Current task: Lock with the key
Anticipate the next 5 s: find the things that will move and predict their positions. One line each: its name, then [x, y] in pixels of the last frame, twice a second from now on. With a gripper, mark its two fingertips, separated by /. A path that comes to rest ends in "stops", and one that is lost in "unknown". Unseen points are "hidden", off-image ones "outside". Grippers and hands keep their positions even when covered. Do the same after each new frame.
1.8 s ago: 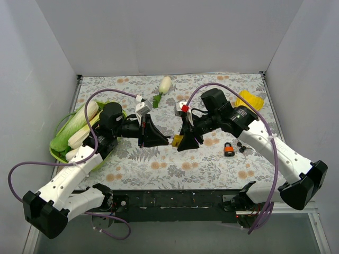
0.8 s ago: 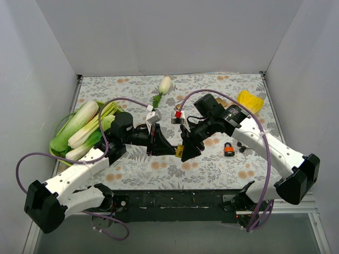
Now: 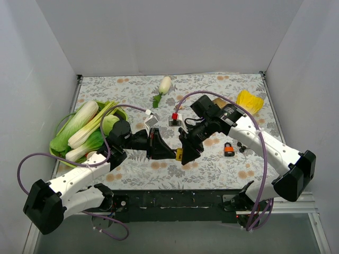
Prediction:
yellow padlock: [177, 154] [177, 150] [176, 148] [176, 147] [176, 146] [175, 150] [176, 154] [171, 147] [171, 145] [171, 143] [170, 142]
robot's left gripper: [177, 156]/[177, 157] [173, 154]/[173, 155] [170, 149]/[171, 155] [167, 146]/[168, 149] [168, 147]/[168, 148] [171, 152]/[171, 153] [174, 155]/[174, 156] [167, 149]/[167, 149] [165, 146]/[165, 146] stops
robot's right gripper: [180, 163]/[180, 158] [178, 160]/[177, 154] [178, 154]/[176, 148] [178, 154]/[176, 148] [178, 154]/[176, 147] [178, 160]/[177, 154] [178, 162]/[178, 158] [175, 154]/[174, 146] [183, 143]/[183, 135] [181, 144]/[180, 139] [179, 144]/[179, 143]

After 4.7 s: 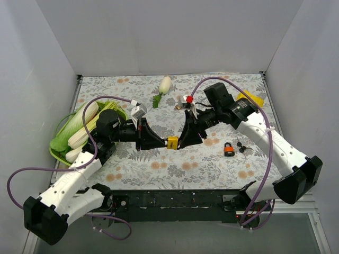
yellow padlock: [171, 142] [170, 141] [169, 140] [168, 138] [167, 137] [167, 137] [168, 140] [167, 149] [169, 156] [171, 158] [172, 159]
bunch of silver keys: [180, 144] [183, 146] [186, 147] [194, 147] [208, 146] [210, 149] [210, 151] [210, 151] hidden hidden hidden
robot's left gripper: [165, 143]/[165, 144] [165, 143]/[165, 144] [165, 143]/[165, 144] [162, 139]/[162, 140] [161, 137]/[162, 138] [162, 138]/[162, 138] [162, 140]/[162, 141] [162, 149]/[162, 149] [163, 155]/[162, 155] [165, 156]/[165, 157] [166, 158]/[166, 158]
robot's right gripper: [180, 146]/[179, 141] [179, 145]/[179, 143] [180, 144]/[180, 144] [193, 149]/[193, 149] [208, 148]/[208, 148] [211, 147]/[211, 147] [207, 149]/[212, 149] [203, 137]/[210, 124] [191, 167]/[186, 143] [183, 174]/[177, 150] [182, 172]/[176, 151]

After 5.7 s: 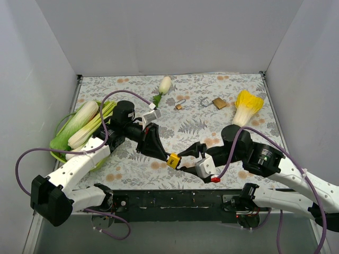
yellow padlock: [172, 160] [172, 161] [172, 163] [172, 164] [172, 163] [175, 156] hidden hidden hidden [194, 150] [195, 151]
robot's left gripper: [167, 158]/[167, 159] [167, 159]/[166, 160] [167, 160]/[166, 161] [167, 162]/[167, 162] [168, 159]/[167, 160] [169, 155]/[168, 156] [173, 146]/[173, 146] [174, 146]/[174, 145] [173, 147]/[175, 145] [156, 132]/[164, 129] [144, 126]/[156, 124]
robot's right gripper: [182, 170]/[177, 156] [179, 167]/[176, 157] [178, 166]/[176, 159] [178, 170]/[175, 158] [177, 168]/[175, 157] [188, 166]/[190, 145] [182, 159]/[187, 141] [174, 154]/[178, 139] [175, 152]/[177, 142] [192, 144]/[199, 140] [190, 151]/[198, 150]

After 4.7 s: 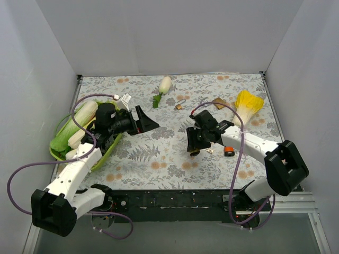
small brass long-shackle padlock: [180, 105] [180, 105] [180, 105] [180, 105] [180, 105] [180, 105] hidden [180, 105] hidden [183, 115] [174, 132]
robot's left gripper: [148, 128]/[159, 125] [143, 126]/[155, 124] [143, 127]/[155, 126] [143, 125]/[155, 125] [144, 123]/[157, 123] [144, 123]/[157, 123] [143, 123]/[156, 123] [143, 123]/[155, 122] [141, 122]/[154, 122] [141, 123]/[154, 122] [148, 126]/[154, 129]
robot's right gripper: [189, 150]/[197, 148] [191, 151]/[200, 151] [187, 151]/[200, 150] [181, 123]/[197, 117] [178, 105]/[189, 95] [177, 108]/[182, 103] [178, 109]/[183, 105] [179, 109]/[184, 105] [179, 108]/[181, 106] [185, 115]/[187, 112] [180, 146]/[178, 141]

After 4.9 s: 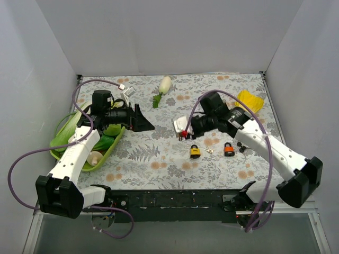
small brass long-shackle padlock: [175, 129] [168, 155] [167, 165] [167, 167] [168, 169] [174, 155] [175, 150] [174, 151] [173, 152] [173, 153] [173, 156]
small single silver key: hidden hidden hidden hidden [178, 174] [184, 158] hidden hidden hidden hidden hidden
robot's left gripper: [147, 124]/[154, 127] [150, 134]/[150, 146] [163, 151]/[158, 165] [166, 160]/[163, 167] [163, 165]/[162, 166] [167, 155]/[167, 156] [170, 150]/[170, 151] [169, 151]/[169, 152] [169, 151]/[169, 152] [169, 152]/[169, 153] [170, 155]/[170, 156]
robot's right gripper: [181, 136]/[179, 131] [178, 163]/[175, 158] [177, 171]/[174, 166] [177, 172]/[173, 168] [178, 174]/[168, 156] [182, 163]/[180, 145] [180, 156]/[179, 150] [178, 154]/[178, 153] [177, 156]/[177, 154] [177, 157]/[177, 156] [176, 160]/[176, 159]

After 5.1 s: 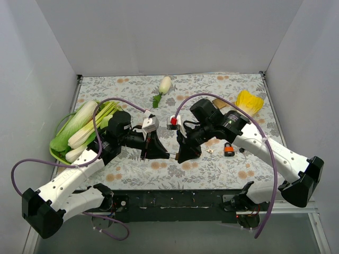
small brass long-shackle padlock: [173, 156] [172, 155] [170, 151] [170, 150] [170, 148] [158, 134] [157, 132] [157, 130] [157, 131] [157, 133] [158, 137]
small single silver key: hidden hidden [180, 151] [180, 150] [180, 149] [189, 152] [186, 153] [183, 153] [183, 153] hidden [182, 153]
robot's left gripper: [171, 156]/[171, 157] [172, 155]/[172, 156] [165, 151]/[165, 152] [166, 150]/[166, 151] [166, 148]/[166, 149] [154, 135]/[154, 136] [153, 134]/[154, 135] [153, 132]/[154, 132] [153, 133]/[153, 133] [153, 135]/[154, 135] [155, 142]/[155, 142]
robot's right gripper: [177, 161]/[177, 160] [175, 161]/[175, 155] [182, 149]/[182, 142] [181, 152]/[180, 147] [179, 150]/[179, 150] [190, 154]/[190, 154] [183, 149]/[183, 149] [184, 153]/[184, 153] [183, 154]/[185, 154] [177, 150]/[184, 149] [177, 139]/[183, 126]

